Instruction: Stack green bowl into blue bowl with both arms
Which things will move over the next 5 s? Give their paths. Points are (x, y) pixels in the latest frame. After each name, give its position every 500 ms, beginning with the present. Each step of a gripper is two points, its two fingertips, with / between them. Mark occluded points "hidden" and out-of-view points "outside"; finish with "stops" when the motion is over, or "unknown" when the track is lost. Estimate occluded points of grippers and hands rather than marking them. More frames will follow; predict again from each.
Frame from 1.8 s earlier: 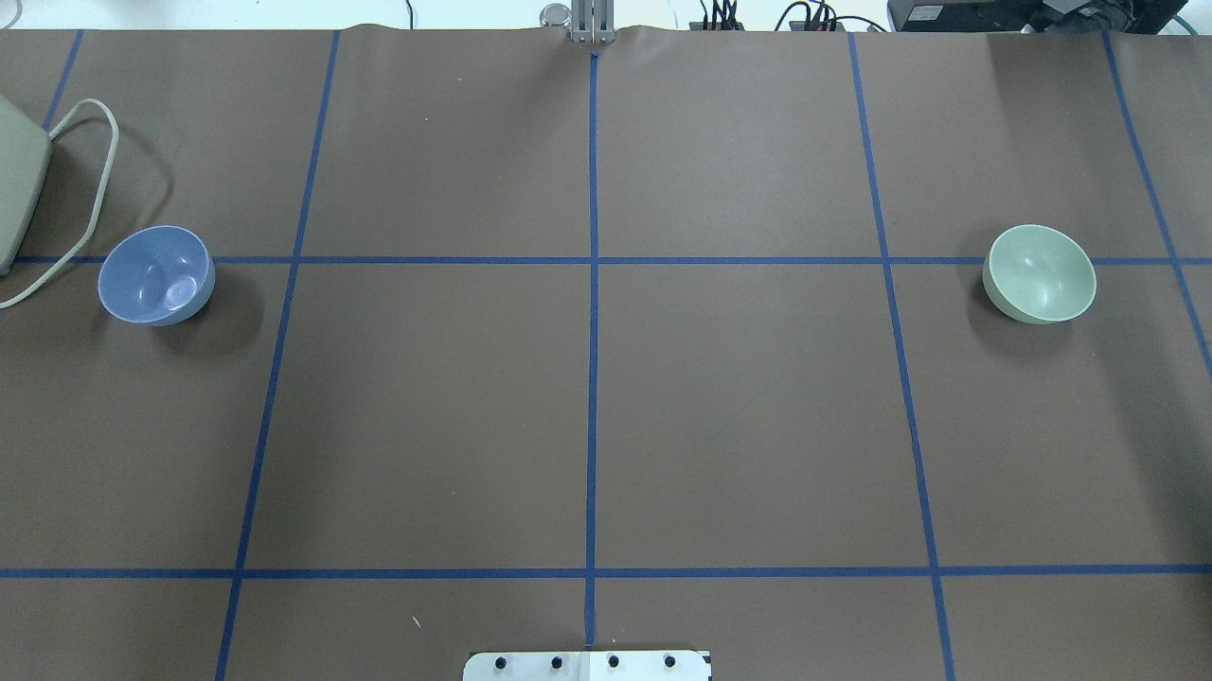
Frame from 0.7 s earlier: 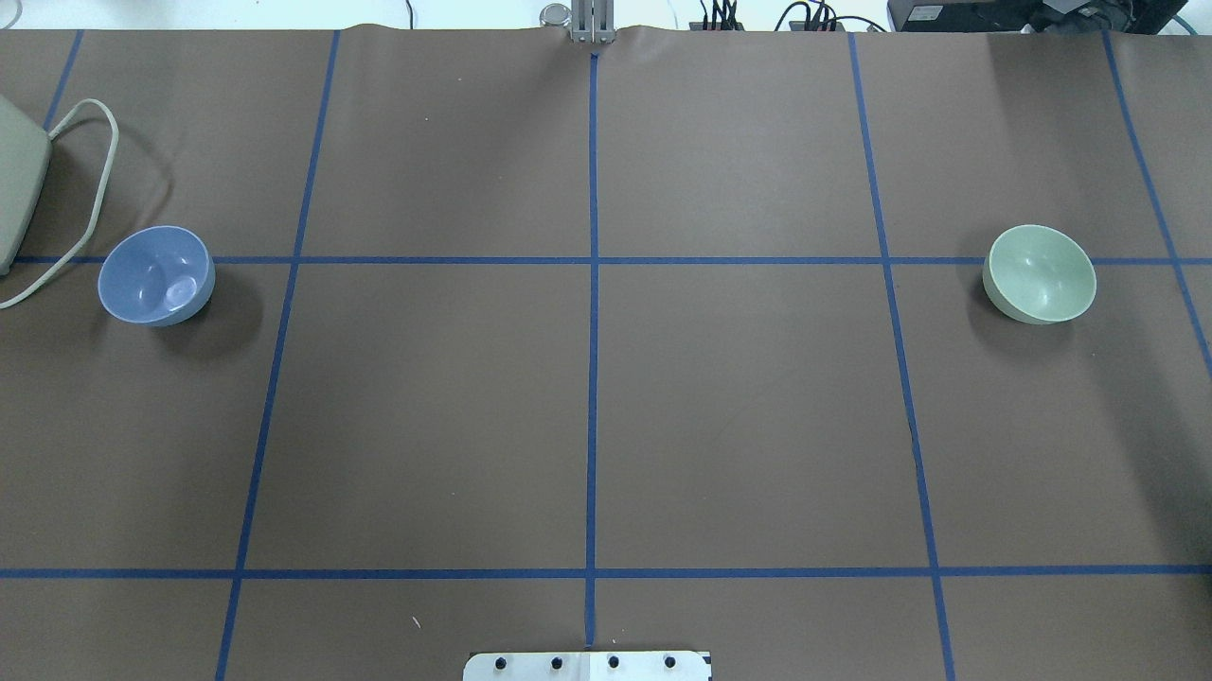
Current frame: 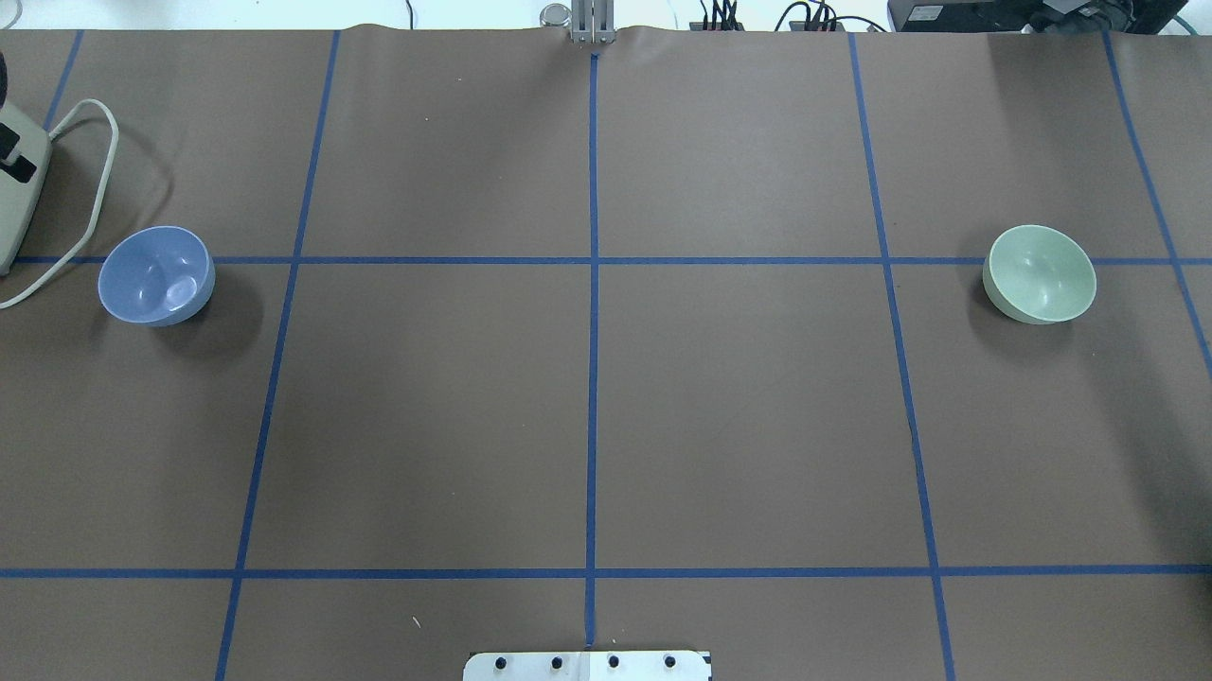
blue bowl: (157, 276) (157, 276) (157, 276) (157, 276) (157, 276) (179, 257) (208, 232) (237, 206) (325, 221) (447, 259) (510, 284)
robot's left gripper: outside/(32, 176) (35, 202)/(99, 212) (67, 233)/(126, 246) (77, 243)/(133, 256) (96, 252)/(135, 260) (114, 256)/(135, 261) (134, 250)/(136, 251) (176, 212)/(178, 212) (287, 215)/(290, 215) (415, 276)/(418, 276) (451, 298)/(454, 297)
robot's right gripper: outside outside outside outside outside outside outside outside (1109, 204)/(1177, 193) (1064, 225)/(1124, 210) (1060, 230)/(1120, 216)

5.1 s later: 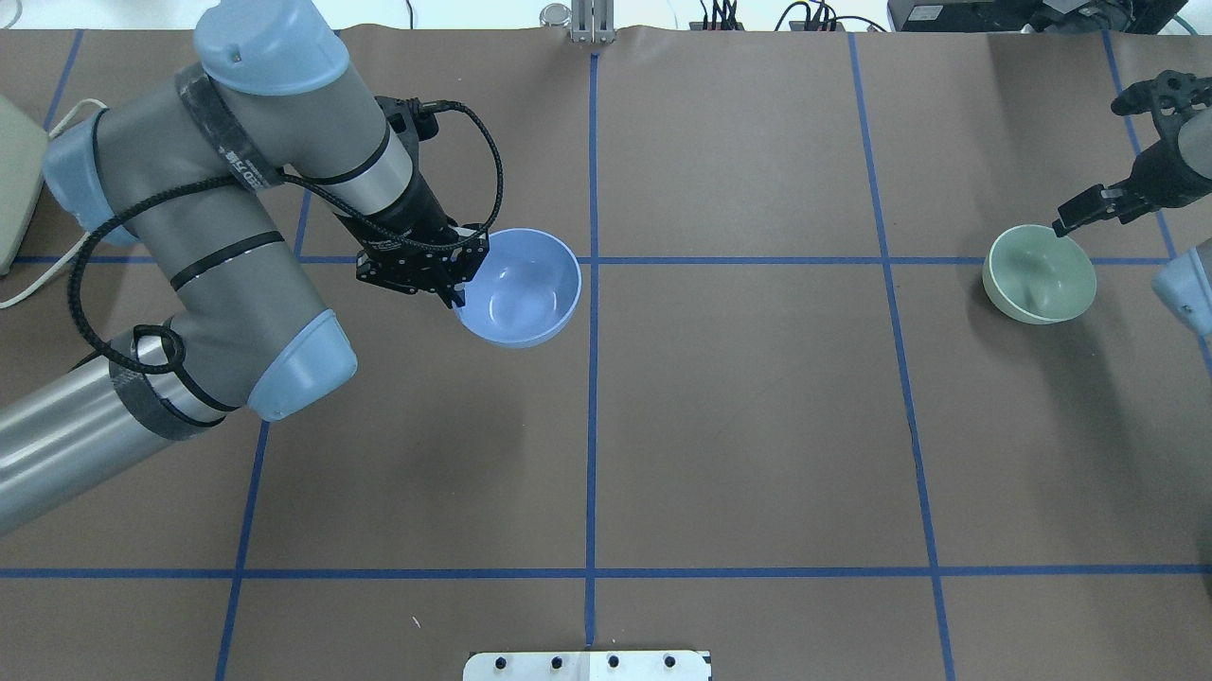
blue bowl: (517, 288) (539, 288) (561, 289) (569, 289) (579, 309) (590, 331) (594, 346) stops
green bowl: (1040, 274) (1040, 274) (1039, 274) (1021, 278) (1014, 274) (1008, 269) (998, 261) (995, 256) (988, 244) (981, 232) (877, 213)
robot's left gripper: (457, 301)/(460, 300) (487, 305)/(490, 304) (504, 304)/(507, 304) (513, 303)/(516, 302) (519, 312)/(522, 311) (536, 344)/(538, 343) (540, 359)/(542, 358) (537, 363)/(540, 362) (530, 364)/(545, 361) (503, 369)/(552, 359) (390, 309)/(463, 300)
robot's right gripper: (1058, 231)/(1118, 219) (1041, 259)/(1098, 245) (1040, 274)/(1094, 260) (1050, 282)/(1076, 275) (1067, 284)/(1070, 283) (1053, 268)/(1055, 267) (1043, 260)/(1046, 260) (1039, 255)/(1042, 255) (1037, 247)/(1040, 247) (1029, 234)/(1032, 234) (926, 223)/(929, 224)

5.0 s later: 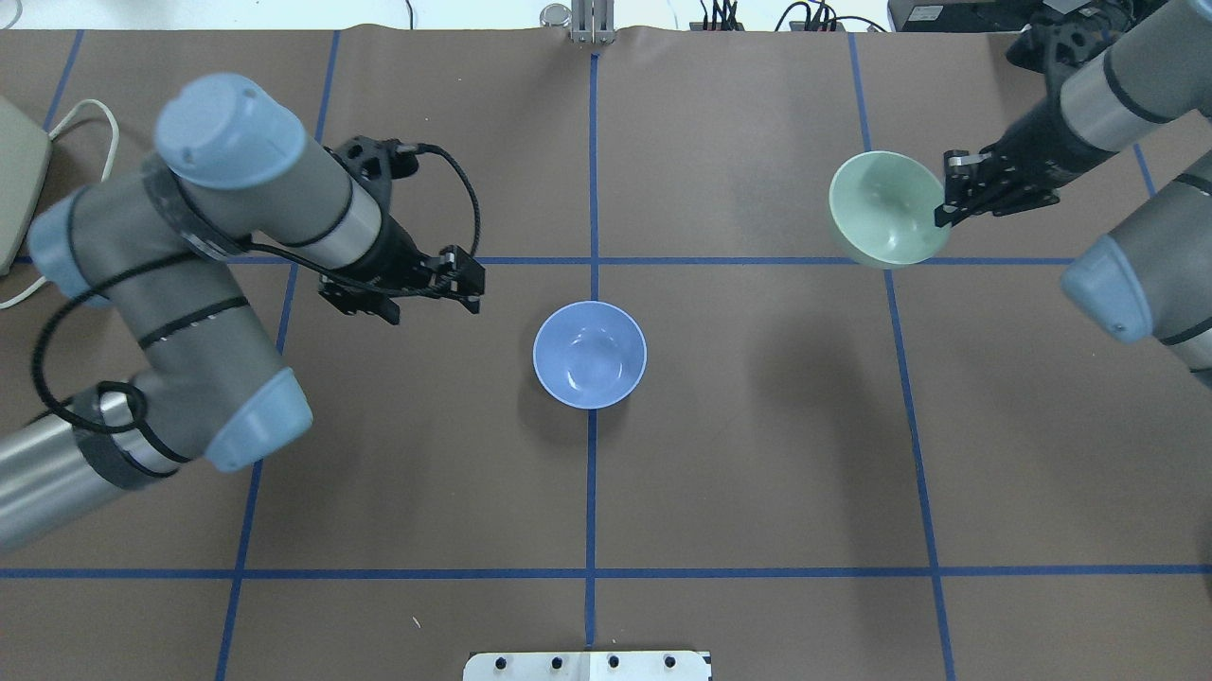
green bowl: (888, 210) (743, 252) (667, 303) (615, 346) (596, 357) (592, 340) (589, 329) (589, 331) (589, 345) stops
robot's left gripper: (401, 316)/(474, 307) (226, 246)/(296, 247) (85, 217)/(152, 228) (17, 211)/(85, 226) (8, 211)/(75, 225) (1, 217)/(69, 231) (1, 219)/(68, 233) (1, 219)/(68, 233) (2, 219)/(70, 234) (1, 217)/(68, 231) outside/(14, 215)
robot's right gripper: (939, 221)/(942, 222) (788, 270)/(792, 271) (706, 327)/(710, 328) (665, 369)/(668, 370) (651, 375)/(654, 376) (651, 359)/(655, 360) (641, 346)/(644, 347) (641, 345)/(644, 346) (631, 338)/(655, 346) (618, 312)/(686, 334) (718, 225)/(786, 248)

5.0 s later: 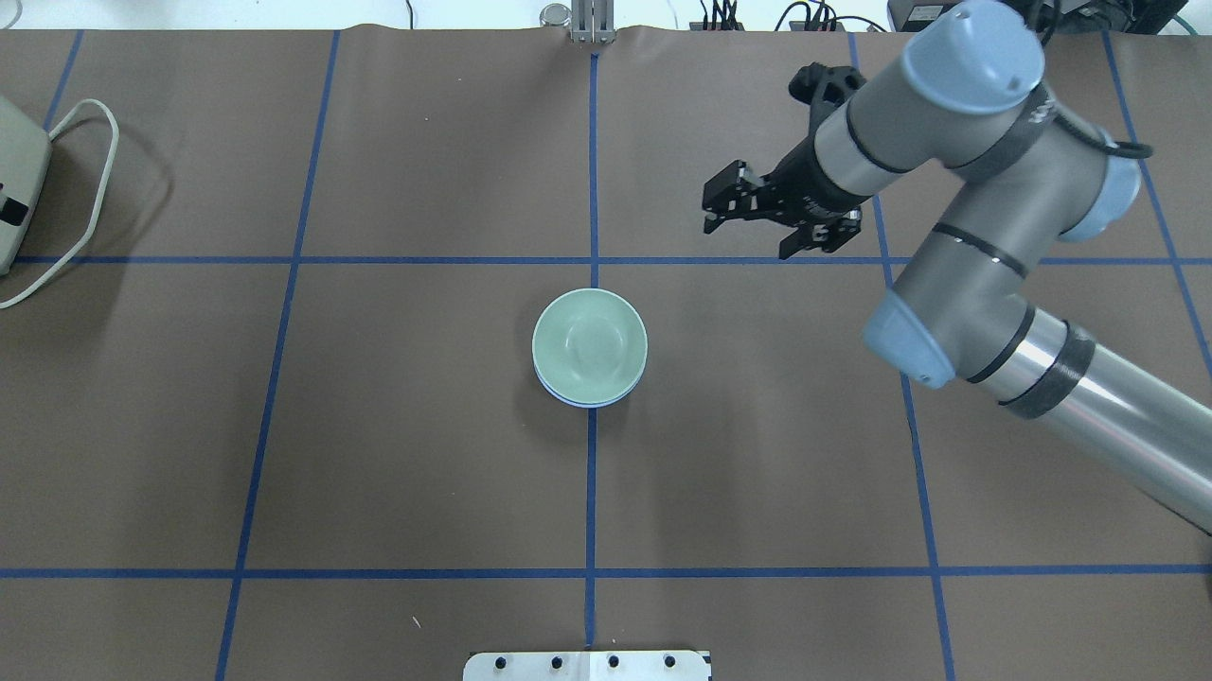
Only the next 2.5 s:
robot's left gripper: outside/(20, 216) outside outside outside stops
robot's right gripper: (705, 231)/(774, 255) (892, 174)/(958, 180) (1106, 165)/(1172, 157) outside outside outside

